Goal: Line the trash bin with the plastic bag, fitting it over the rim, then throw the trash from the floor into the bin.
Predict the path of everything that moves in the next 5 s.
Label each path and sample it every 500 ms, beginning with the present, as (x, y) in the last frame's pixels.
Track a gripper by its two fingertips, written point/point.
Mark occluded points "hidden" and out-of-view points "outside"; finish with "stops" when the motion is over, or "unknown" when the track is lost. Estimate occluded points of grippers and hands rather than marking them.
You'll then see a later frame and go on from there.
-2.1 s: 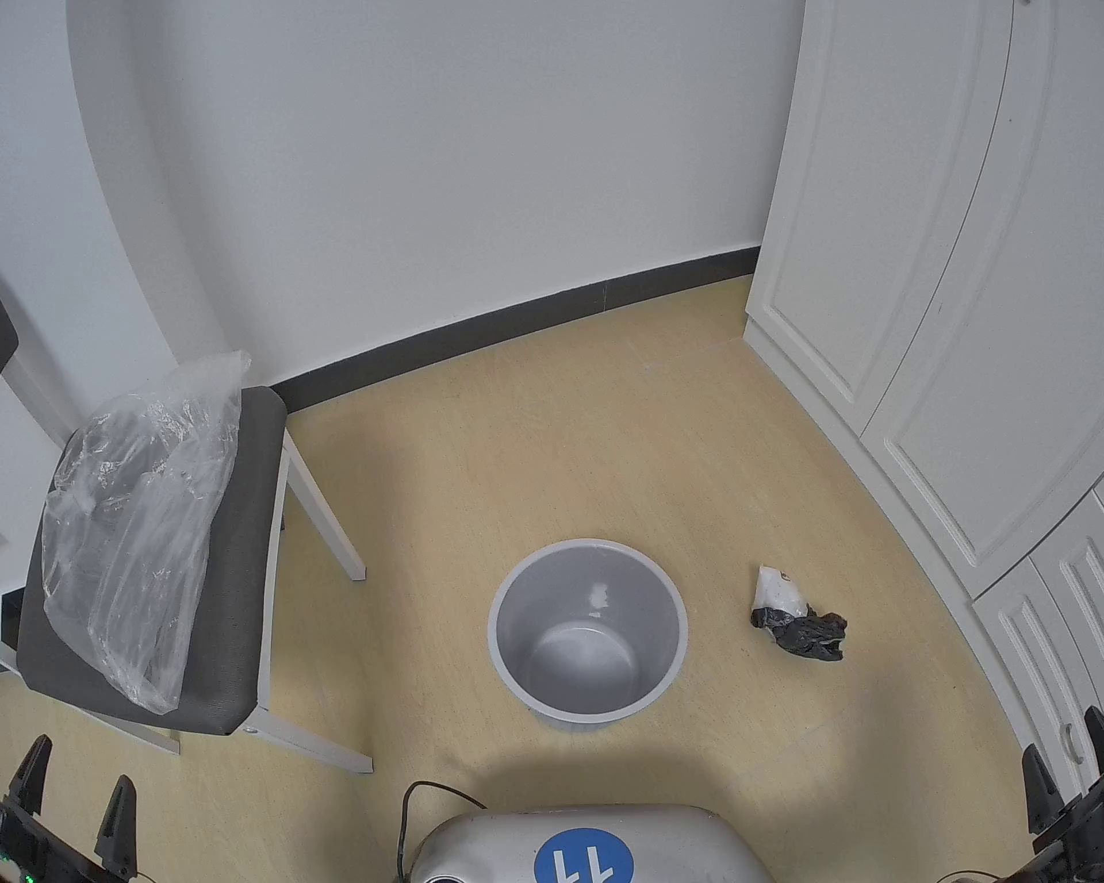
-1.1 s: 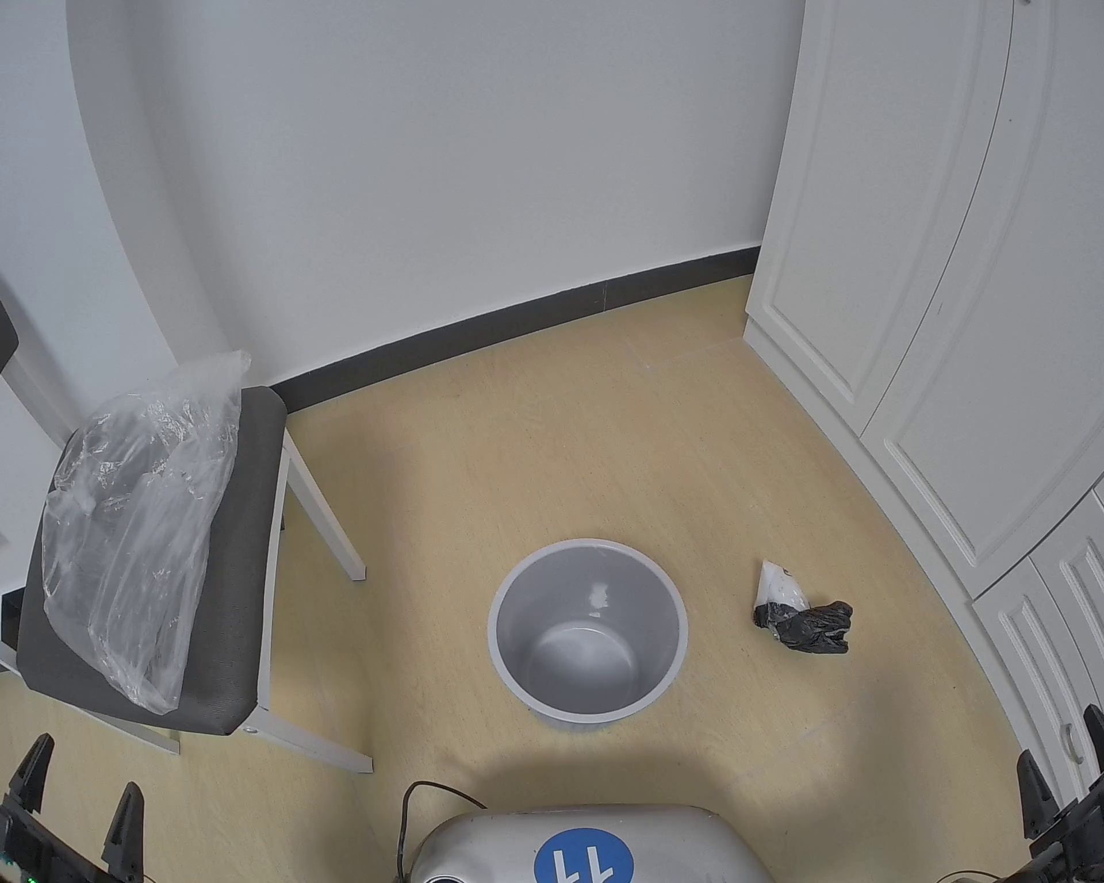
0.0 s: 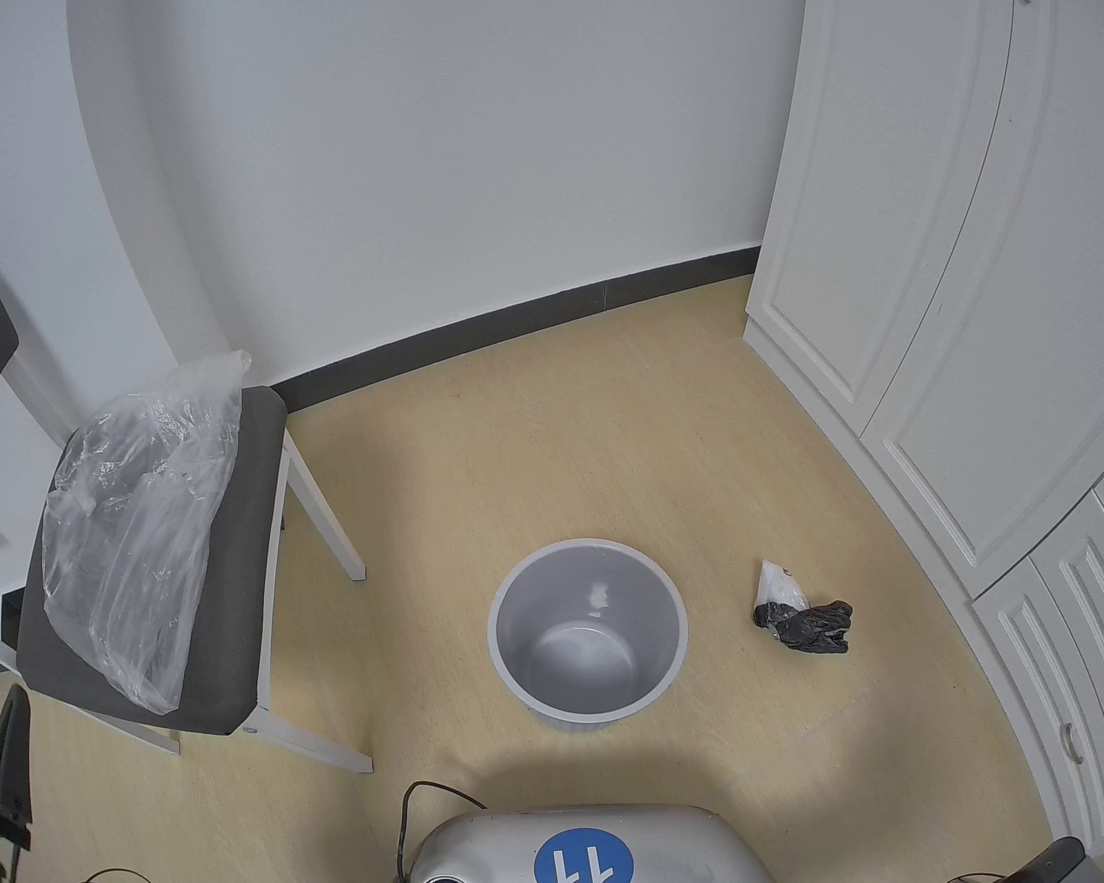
clear plastic bag: (141, 526) (141, 526) (141, 526) (141, 526) (141, 526) (144, 528) (147, 531) (147, 523) (154, 503) (206, 498) (322, 527)
robot's left gripper: outside/(18, 684) outside/(62, 602) (41, 489)/(124, 584) (77, 526)/(155, 619) (82, 549)/(156, 639) (81, 556)/(153, 643) (90, 569)/(161, 657) (132, 609)/(136, 614) (126, 509)/(132, 513) (197, 362)/(204, 363) (307, 343)/(314, 342)
robot's right gripper: outside outside (1077, 445)/outside (1020, 460)/(1084, 476) (1016, 461)/(1082, 476) (1019, 459)/(1084, 475) (1017, 464)/(1082, 478) (1010, 471)/(1077, 483) (935, 411)/(1012, 443) (764, 481)/(864, 498) (713, 491)/(807, 511)

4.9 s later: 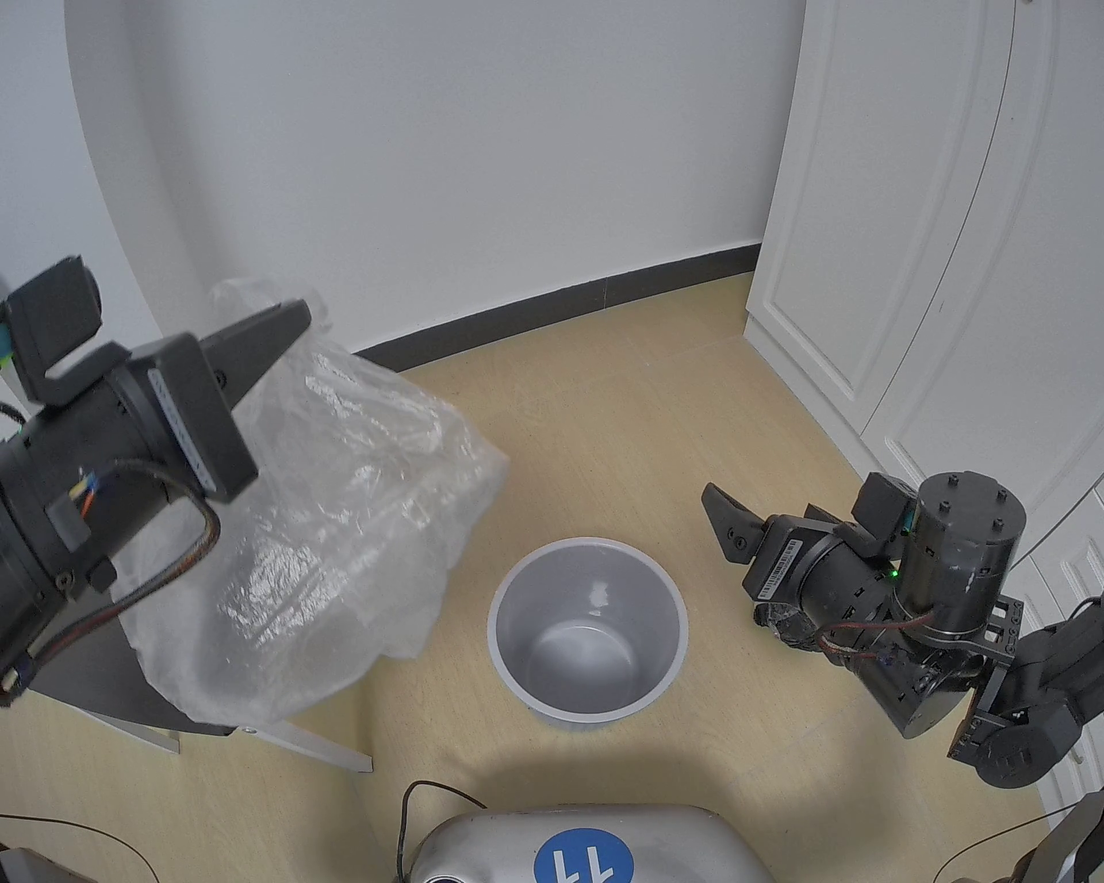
clear plastic bag: (304, 516) (393, 574) (391, 566) (389, 558) (380, 555) (366, 555) (352, 555) (388, 568) (475, 585) (607, 639) (606, 636)
robot's left gripper: (298, 316)/(304, 314) (259, 370)/(263, 371) (241, 329)/(244, 327) (211, 241)/(210, 235) (160, 220)/(156, 213) (155, 223)/(150, 215) (169, 249)/(161, 242) (170, 254)/(162, 248) (243, 354)/(241, 352) (364, 603)/(371, 609) (363, 593)/(369, 597)
robot's right gripper: (713, 489)/(808, 509) (698, 515)/(786, 535) (657, 599)/(746, 608) (626, 613)/(707, 632) (623, 592)/(701, 619) (613, 596)/(691, 621) (588, 602)/(666, 624) (631, 605)/(645, 608) (721, 532)/(726, 533) (811, 471)/(815, 473) (842, 494)/(847, 494)

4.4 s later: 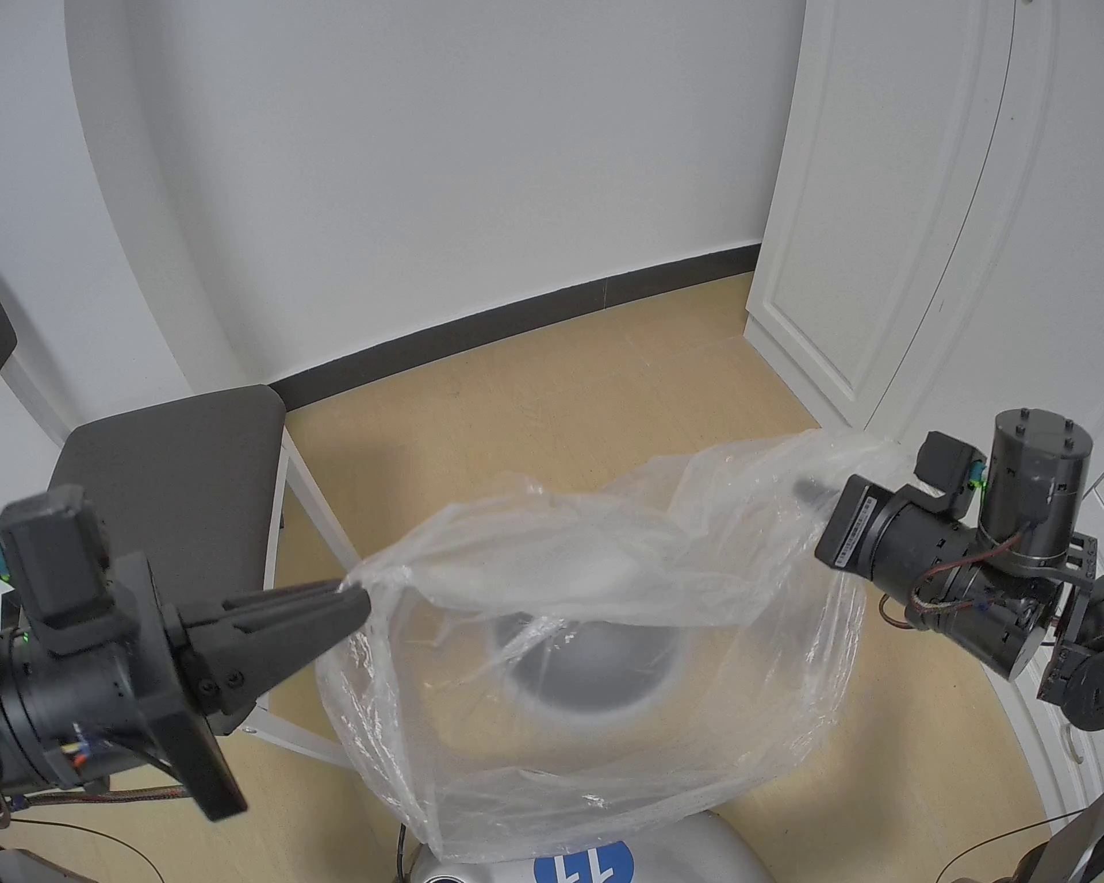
clear plastic bag: (607, 640) (606, 636) (605, 633) (604, 629) (607, 607) (607, 614) (613, 633) (630, 634) (633, 633) (640, 650) (649, 645)
robot's left gripper: (357, 593)/(363, 599) (372, 600)/(379, 604) (333, 573)/(340, 577) (293, 557)/(299, 561) (286, 555)/(292, 558) (352, 522)/(359, 526) (486, 566)/(494, 570) (585, 543)/(593, 546) (626, 539)/(633, 540) (633, 547)/(640, 548) (640, 528)/(646, 528)
robot's right gripper: (800, 483)/(804, 485) (840, 481)/(844, 482) (859, 532)/(864, 531) (874, 551)/(879, 550) (876, 545)/(881, 544) (845, 529)/(850, 528) (778, 527)/(783, 526) (728, 543)/(733, 542) (716, 544)/(721, 544) (715, 570)/(719, 570) (727, 579)/(731, 579)

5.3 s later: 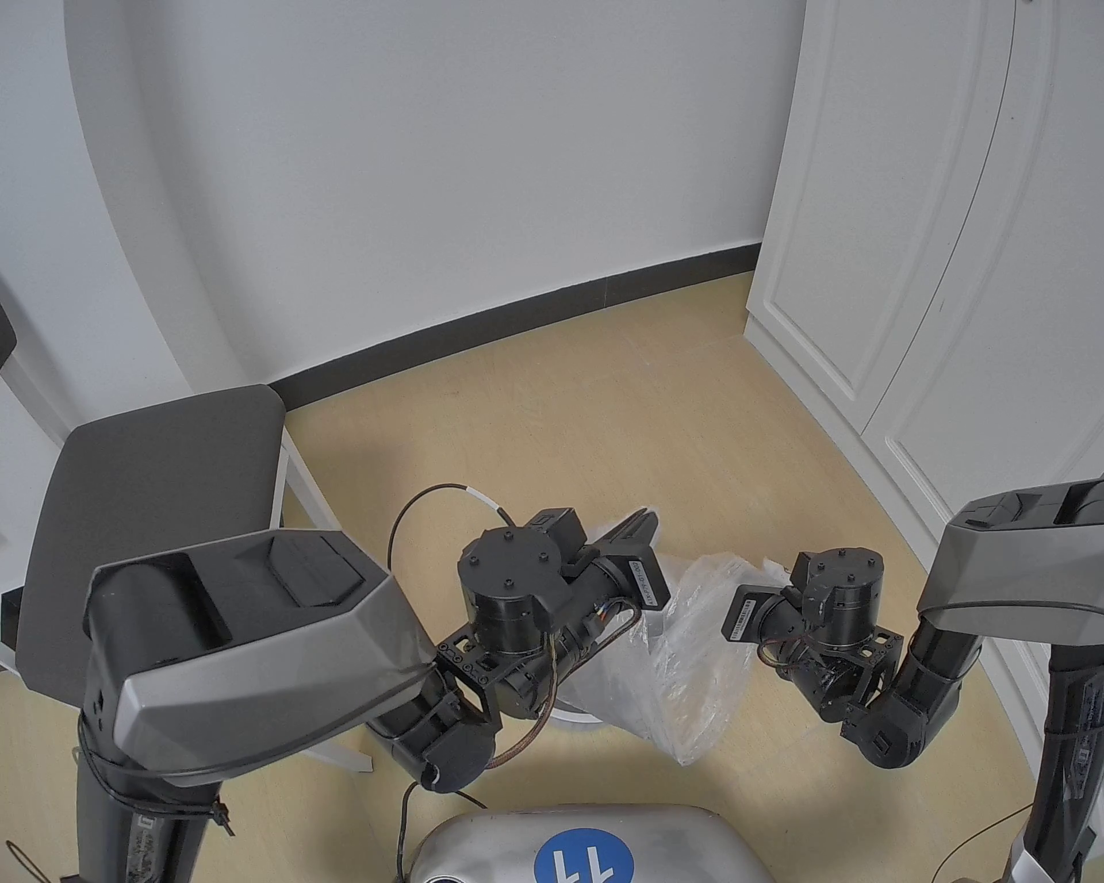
clear plastic bag: (654, 642) (648, 642) (638, 637) (619, 627) (607, 617) (604, 623) (604, 636) (603, 645) (599, 654) stops
robot's left gripper: (645, 516)/(650, 516) (612, 502)/(616, 501) (576, 510)/(579, 509) (528, 519)/(531, 519) (463, 524)/(467, 524) (436, 555)/(439, 556) (419, 572)/(423, 574) (410, 591)/(414, 594) (399, 603)/(403, 606) (416, 633)/(419, 636) (435, 574)/(439, 576)
robot's right gripper: (744, 576)/(748, 576) (739, 577)/(743, 577) (729, 576)/(733, 576) (718, 569)/(722, 569) (746, 538)/(750, 540) (766, 566)/(770, 566) (778, 601)/(782, 601) (782, 614)/(786, 613) (777, 643)/(781, 641) (757, 650)/(761, 649) (750, 622)/(754, 621)

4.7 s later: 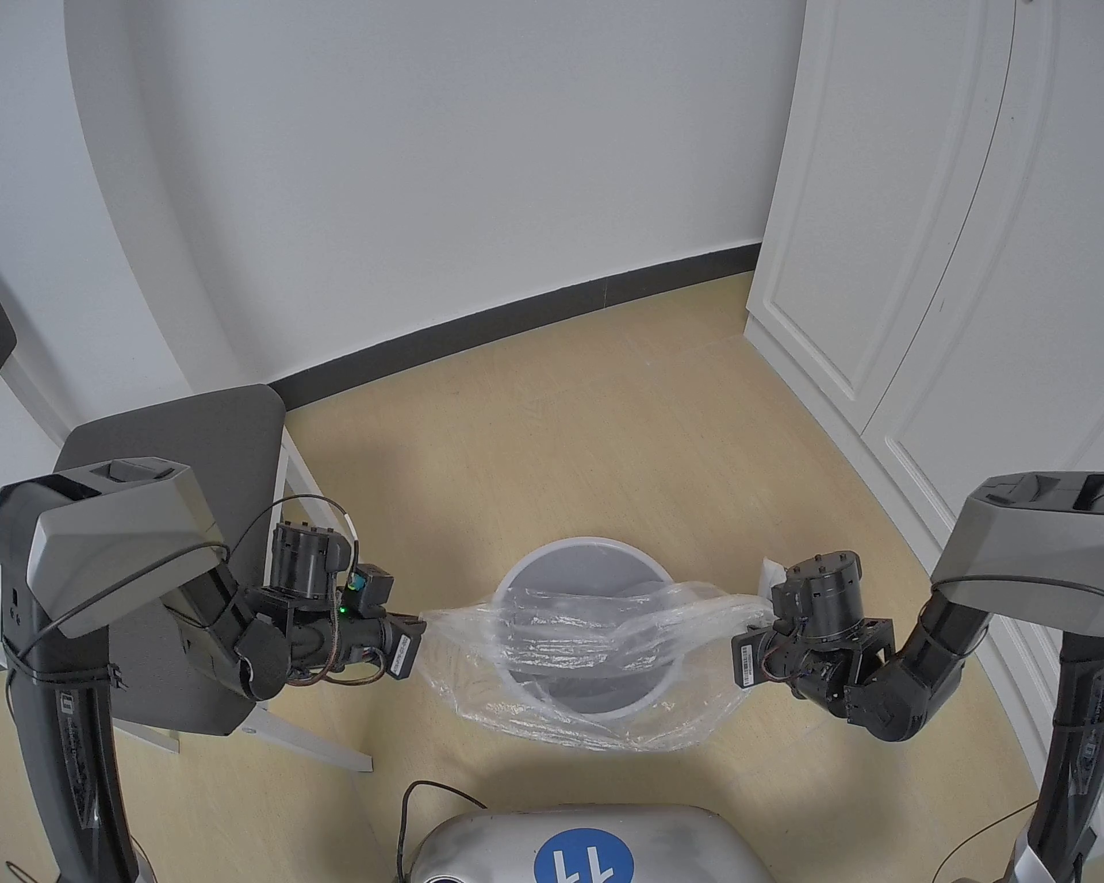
robot's left gripper: (420, 622)/(423, 624) (443, 569)/(447, 571) (442, 573)/(446, 574) (435, 597)/(438, 598) (435, 593)/(439, 595) (436, 594)/(439, 596) (435, 603)/(439, 605) (425, 608)/(462, 633) (402, 607)/(465, 665) (376, 530)/(456, 605) (359, 503)/(445, 579)
robot's right gripper: (751, 629)/(755, 627) (748, 593)/(752, 593) (751, 610)/(755, 609) (762, 624)/(766, 622) (735, 657)/(798, 625) (724, 659)/(783, 621) (748, 597)/(819, 575) (704, 547)/(786, 518) (649, 538)/(729, 479) (618, 640)/(682, 566) (600, 664)/(657, 593)

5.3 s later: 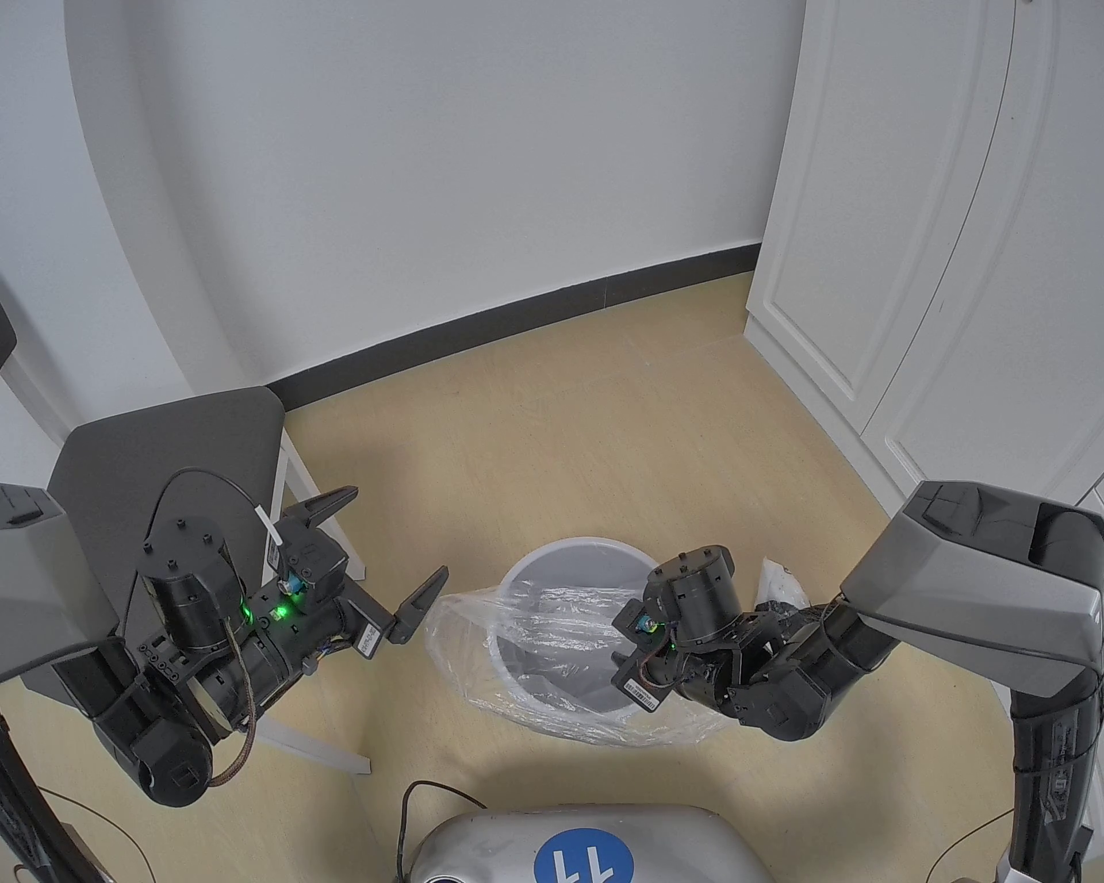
clear plastic bag: (604, 660) (602, 637) (601, 614) stops
robot's left gripper: (353, 494)/(440, 569) (330, 486)/(415, 556) (326, 483)/(410, 550) (330, 489)/(413, 555) (334, 495)/(416, 562) (338, 501)/(419, 568) (335, 497)/(419, 567) (333, 493)/(422, 567) (407, 486)/(503, 553) (470, 526)/(560, 570) (454, 523)/(533, 564)
robot's right gripper: (618, 652)/(643, 621) (653, 561)/(657, 559) (657, 484)/(661, 482) (629, 502)/(633, 501) (588, 503)/(629, 484) (570, 538)/(647, 495) (538, 481)/(642, 432) (618, 414)/(731, 386) (708, 523)/(802, 509) (717, 518)/(800, 524) (705, 565)/(784, 560)

